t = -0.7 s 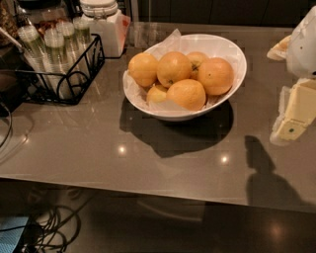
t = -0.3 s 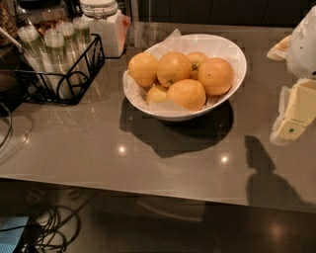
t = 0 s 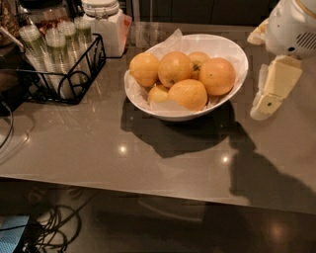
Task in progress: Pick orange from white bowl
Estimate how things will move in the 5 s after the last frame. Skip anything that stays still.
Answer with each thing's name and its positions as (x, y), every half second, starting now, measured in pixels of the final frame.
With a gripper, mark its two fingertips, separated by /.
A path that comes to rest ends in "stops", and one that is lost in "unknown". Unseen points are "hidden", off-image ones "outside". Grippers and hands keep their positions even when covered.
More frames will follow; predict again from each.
robot gripper: (257, 116)/(249, 41) (251, 112)/(245, 37) (245, 107)/(240, 35) (237, 101)/(234, 32) (230, 99)/(230, 34) (222, 99)/(226, 37) (215, 98)/(222, 41) (207, 101)/(214, 53) (209, 101)/(219, 51) (211, 101)/(222, 50) (212, 101)/(223, 50)

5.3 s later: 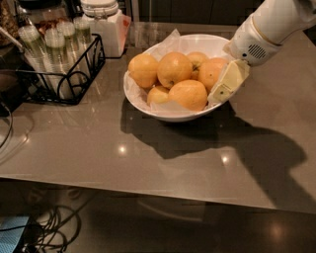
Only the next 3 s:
orange: (216, 77) (215, 76) (215, 76) (216, 76) (218, 73) (226, 63) (241, 61)
robot gripper: (212, 101)/(223, 51) (211, 100)/(219, 59) (211, 96)/(219, 65) (211, 96)/(219, 65) (213, 93)/(222, 61) (217, 86)/(229, 49) (229, 87)/(243, 48)

